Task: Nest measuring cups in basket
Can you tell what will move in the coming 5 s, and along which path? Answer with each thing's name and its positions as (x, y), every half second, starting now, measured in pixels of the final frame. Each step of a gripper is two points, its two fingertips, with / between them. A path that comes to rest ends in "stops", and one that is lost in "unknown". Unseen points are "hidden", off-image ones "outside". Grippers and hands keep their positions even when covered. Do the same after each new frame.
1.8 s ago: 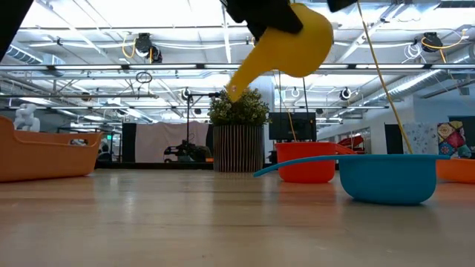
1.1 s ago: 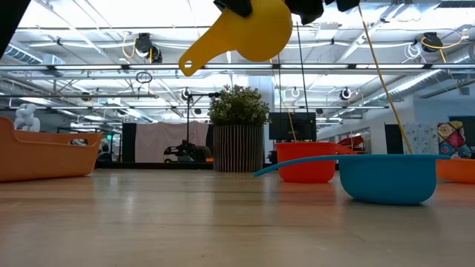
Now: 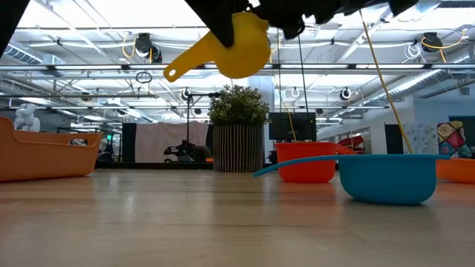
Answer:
yellow measuring cup: (226, 47) hidden hidden hidden hidden hidden hidden hidden hidden hidden (400, 2)
robot's left gripper: (232, 47)/(232, 47) outside outside outside outside outside outside outside outside outside outside
robot's right gripper: outside/(254, 12) outside outside outside outside outside outside outside outside outside outside

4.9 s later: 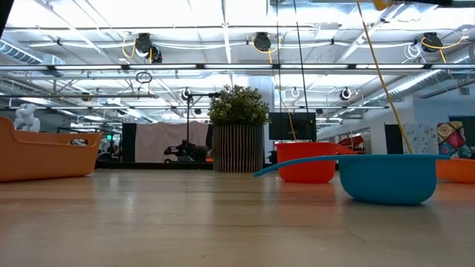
yellow measuring cup: (383, 1) (451, 19) (474, 39) hidden hidden hidden hidden hidden hidden hidden (443, 30)
robot's right gripper: outside (465, 9)/(465, 9) outside outside outside outside outside outside outside (440, 74)/(440, 74) (456, 8)/(456, 8)

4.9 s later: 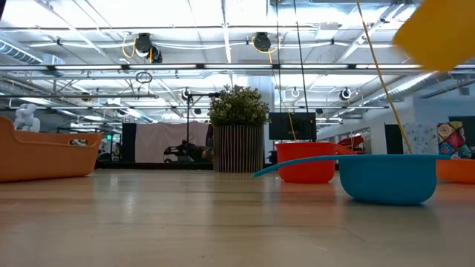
robot's right gripper: (435, 41)/(435, 41) outside outside outside outside outside outside outside outside outside outside

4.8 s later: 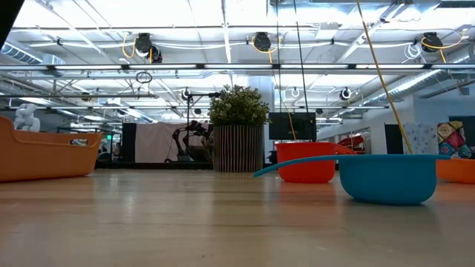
yellow measuring cup: hidden hidden hidden hidden hidden hidden hidden hidden hidden (324, 2) (342, 25)
robot's right gripper: outside outside outside outside outside outside outside outside (454, 149)/(420, 156) (444, 85)/(415, 99) (432, 25)/(404, 45)

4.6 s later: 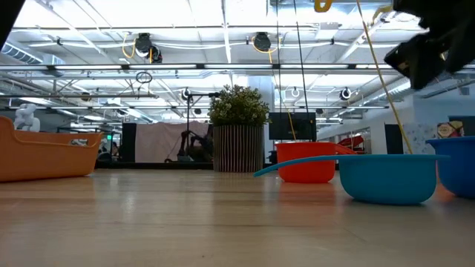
yellow measuring cup: (324, 2) (346, 31) (369, 60) (399, 65) (429, 70) (432, 71) (420, 70) (374, 48) (336, 14) (347, 31) (370, 56)
dark blue measuring cup: (462, 166) (462, 166) (462, 166) (462, 166) (462, 166) (462, 166) (462, 166) (462, 166) (445, 166) (407, 165) (401, 165)
teal measuring cup: (379, 177) (379, 177) (379, 177) (379, 177) (379, 177) (379, 177) (379, 177) (379, 177) (368, 176) (342, 177) (336, 180)
robot's left gripper: outside outside (392, 28)/(392, 28) (435, 1)/outside (459, 23)/(460, 21) (465, 20)/(467, 19) (463, 24)/(464, 23) (396, 5)/(397, 4) outside outside (401, 14)/(402, 13)
robot's right gripper: (445, 71)/(416, 87) (427, 32)/(402, 49) (426, 34)/(399, 47) (411, 18)/(388, 27) (419, 20)/(394, 30) outside/(432, 21) outside outside outside outside/(459, 141) (467, 119)/(441, 125)

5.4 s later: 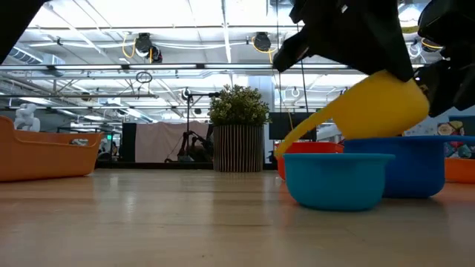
yellow measuring cup: (371, 109) (379, 127) (380, 131) (380, 131) (380, 131) (380, 131) (379, 152) (379, 152) (357, 152) (336, 151) (328, 154)
dark blue measuring cup: (401, 165) (401, 165) (401, 165) (401, 165) (401, 165) (401, 165) (401, 165) (401, 165) (385, 159) (369, 152) (354, 162)
teal measuring cup: (336, 180) (340, 181) (341, 182) (341, 182) (341, 182) (341, 182) (341, 182) (341, 182) (345, 179) stops
robot's left gripper: (402, 79)/(409, 75) (378, 88)/(409, 71) (263, 102)/(270, 101) (273, 136)/(278, 137) (280, 148)/(285, 149) (298, 147)/(304, 148) (292, 145)/(295, 140) (294, 142)/(297, 137) (294, 142)/(299, 137) (294, 142)/(299, 137) (274, 141)/(277, 138)
robot's right gripper: (457, 104)/(433, 111) (463, 98)/(437, 107) outside outside outside outside outside outside outside (424, 140)/(396, 149) (437, 174)/(410, 177)

